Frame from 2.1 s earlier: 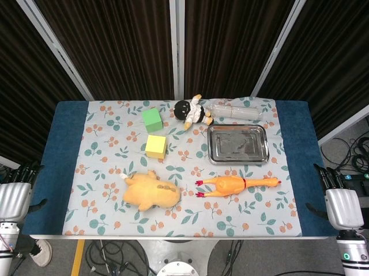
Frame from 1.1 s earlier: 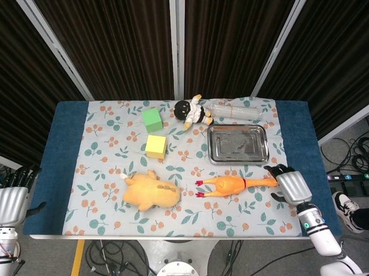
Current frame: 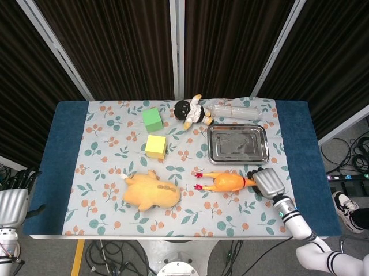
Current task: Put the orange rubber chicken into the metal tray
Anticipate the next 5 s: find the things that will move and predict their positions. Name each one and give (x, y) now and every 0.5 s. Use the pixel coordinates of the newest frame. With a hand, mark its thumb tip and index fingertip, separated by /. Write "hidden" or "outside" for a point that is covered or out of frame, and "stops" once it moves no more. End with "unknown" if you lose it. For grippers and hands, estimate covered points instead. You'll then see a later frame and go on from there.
orange rubber chicken: (234, 182) (230, 175) (206, 166) (179, 155) (167, 152) (164, 152) (162, 153) (161, 155) (161, 155) (163, 153) (162, 152)
left hand: (46, 205)/(42, 171) (57, 193)/(54, 159) (93, 172)/(93, 135) (124, 171)/(130, 136) (140, 175)/(149, 143) (145, 177)/(153, 147) (147, 173)/(150, 148) (147, 168)/(148, 148) (147, 164)/(146, 147) (148, 167)/(151, 142) (148, 169)/(153, 141)
right hand: (253, 187)/(248, 174) (251, 179)/(245, 167) (229, 164)/(220, 152) (194, 154)/(184, 143) (176, 155)/(166, 142) (173, 156)/(163, 143) (171, 157)/(161, 144) (170, 159)/(160, 147) (171, 159)/(161, 148) (172, 156)/(163, 143) (171, 155)/(162, 142)

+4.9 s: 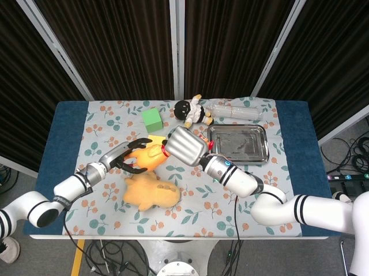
orange rubber chicken: (163, 152) (161, 152) (160, 153) (159, 154) (161, 153) (160, 151) (159, 152) (158, 154) (167, 150) (212, 140) (243, 138)
left hand: (147, 169)/(152, 140) (150, 169)/(157, 142) (150, 166)/(152, 145) (148, 162)/(148, 146) (148, 163)/(149, 142) (147, 164)/(149, 139) (146, 162)/(146, 144) (145, 155)/(143, 144) (140, 160)/(141, 132) (126, 156)/(125, 127) (118, 154)/(115, 125)
right hand: (171, 155)/(163, 142) (169, 154)/(160, 141) (168, 156)/(159, 143) (168, 158)/(159, 145) (170, 156)/(161, 143) (170, 154)/(161, 141) (167, 156)/(159, 144) (166, 161)/(157, 150) (179, 151)/(171, 139) (232, 149)/(225, 132) (264, 148)/(261, 135)

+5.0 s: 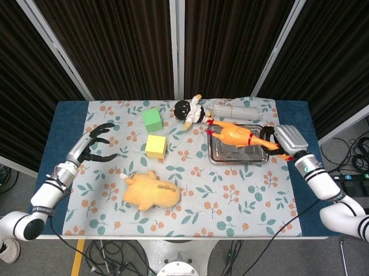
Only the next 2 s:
orange rubber chicken: (243, 138) (247, 145) stops
left hand: (118, 154)/(115, 125) (116, 154)/(113, 126) (119, 154)/(115, 126) (106, 156)/(103, 126) (70, 171)/(65, 139)
right hand: (264, 148)/(261, 135) (265, 155)/(264, 144) (267, 159)/(264, 134) (273, 159)/(267, 126) (308, 180)/(310, 144)

